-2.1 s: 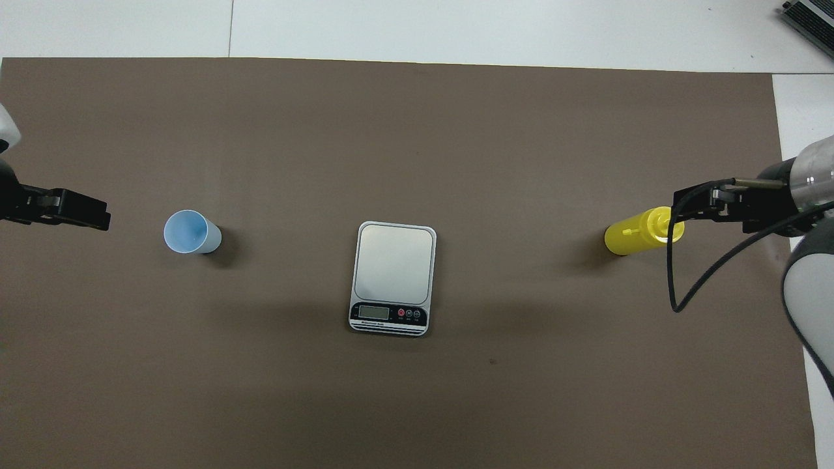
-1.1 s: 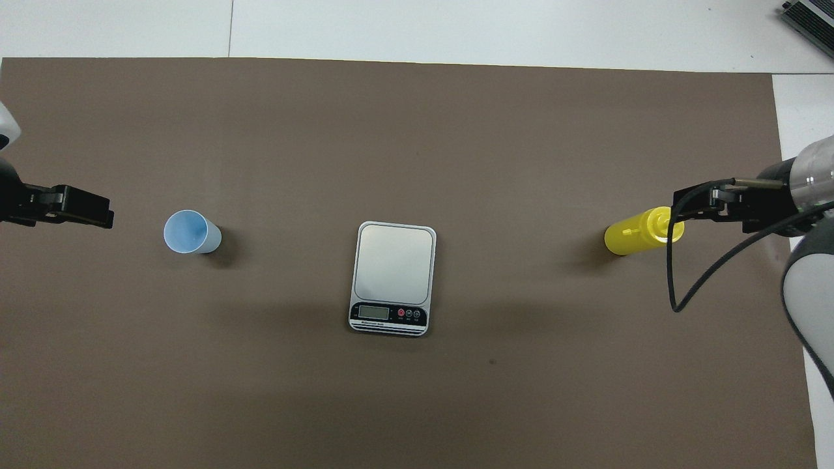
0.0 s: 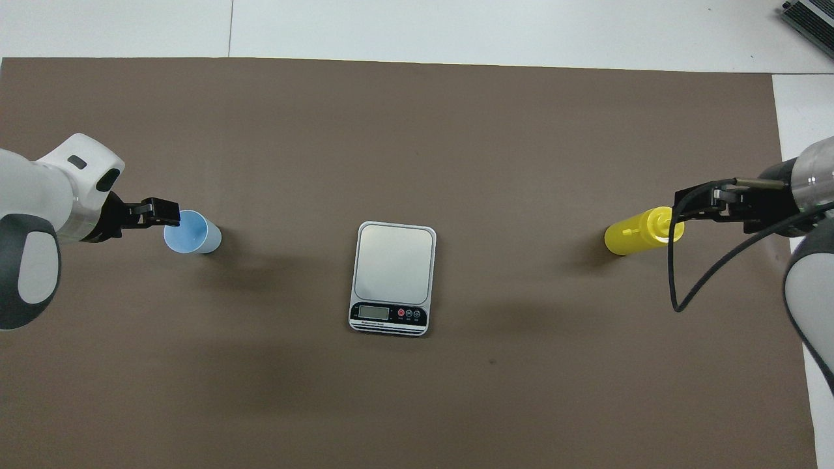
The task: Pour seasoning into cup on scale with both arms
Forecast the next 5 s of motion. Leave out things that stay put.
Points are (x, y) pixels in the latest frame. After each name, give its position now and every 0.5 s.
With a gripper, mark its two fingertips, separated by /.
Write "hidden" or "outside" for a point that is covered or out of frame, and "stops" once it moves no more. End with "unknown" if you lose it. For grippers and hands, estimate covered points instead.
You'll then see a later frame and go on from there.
blue plastic cup: (193, 233) (193, 233) (193, 233) (191, 220) (232, 205) (312, 220) (397, 254) stops
robot's left gripper: (170, 218)/(116, 229) (182, 225)/(135, 241) (191, 231)/(162, 243) (177, 225)/(176, 225) (206, 201)/(204, 202) (311, 224)/(309, 224) (377, 253)/(376, 253) (378, 253)/(376, 253) (385, 247)/(364, 249) (349, 216)/(296, 222) (247, 203)/(186, 202)
robot's right gripper: (745, 224)/(678, 214) (745, 224)/(678, 214) (745, 224)/(678, 214) (745, 224)/(678, 214) (745, 226)/(678, 216) (745, 223)/(678, 213) (746, 225)/(681, 204) (746, 217)/(686, 187) (750, 201)/(702, 159) (722, 203)/(691, 156) (705, 216)/(679, 171)

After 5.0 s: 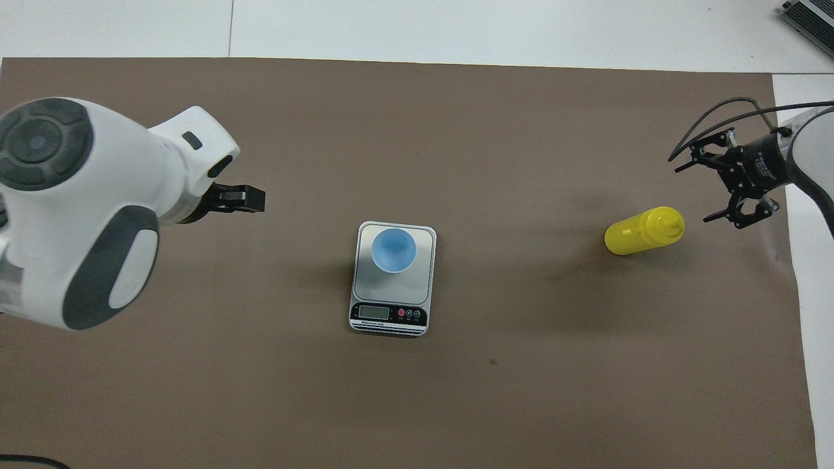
yellow squeeze bottle: (644, 231) (644, 231) (641, 233) (623, 231) (567, 186) (497, 179) (479, 168) (479, 142) (455, 143) (432, 146) (418, 163)
robot's left gripper: (247, 203)/(186, 202) (141, 207)/(72, 200) (114, 211)/(42, 203) (95, 217)/(22, 213) (91, 216)/(17, 211) (94, 218)/(21, 211) (99, 219)/(25, 217) stops
robot's right gripper: (705, 216)/(679, 171) (671, 232)/(649, 189) (646, 260)/(625, 219) (621, 248)/(606, 219) (570, 202)/(567, 173) (513, 193)/(510, 163) (503, 175)/(495, 144) (490, 145)/(476, 117) (455, 140)/(434, 117) (447, 143)/(422, 126) (432, 156)/(407, 144)

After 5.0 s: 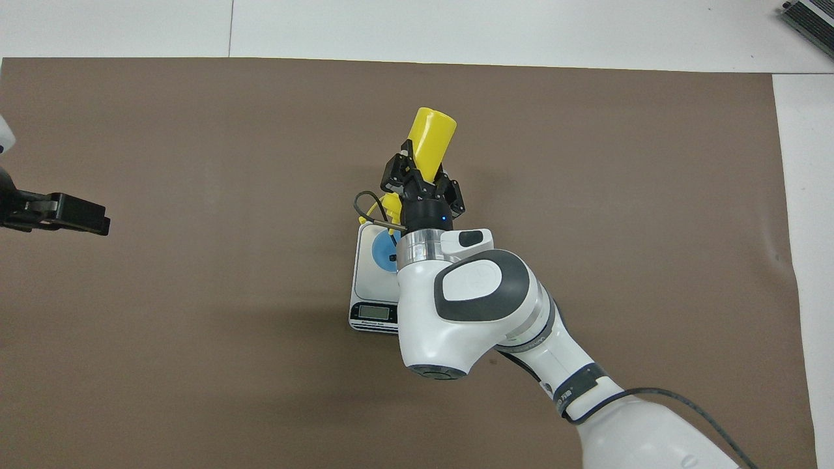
yellow squeeze bottle: (418, 163) (418, 167) (425, 158) (432, 150) (439, 142) (445, 149) (488, 170) (552, 190) (601, 205) (619, 216) (629, 218)
robot's right gripper: (432, 156)/(407, 144) (433, 158)/(407, 147) (437, 154)/(413, 139) (455, 142)/(438, 120) (449, 144)/(444, 114) (451, 155)/(455, 120) (502, 179)/(504, 143) (568, 207)/(564, 173) (598, 222)/(596, 192) (609, 238)/(605, 210) (636, 240)/(629, 193)

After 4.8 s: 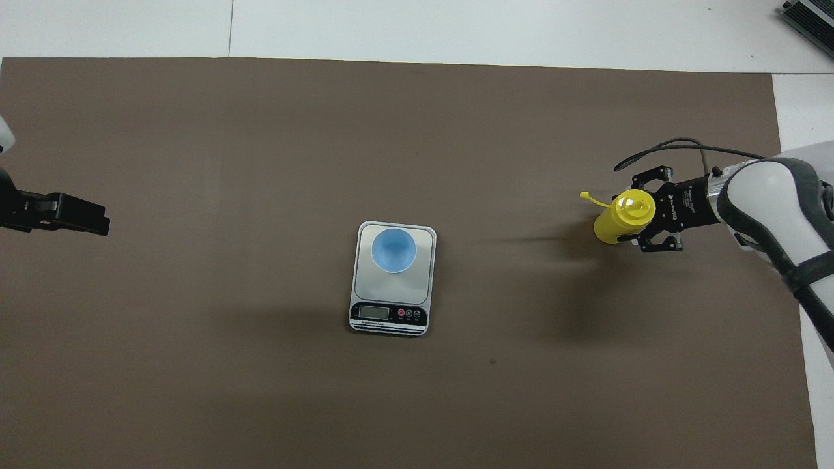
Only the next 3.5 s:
robot's right gripper: (619, 237)/(614, 201) (668, 234)/(653, 187) (706, 235)/(668, 199) (704, 222)/(651, 203) (697, 209)/(637, 196) (712, 215)/(648, 207) (722, 216)/(657, 208) (720, 220)/(655, 212)

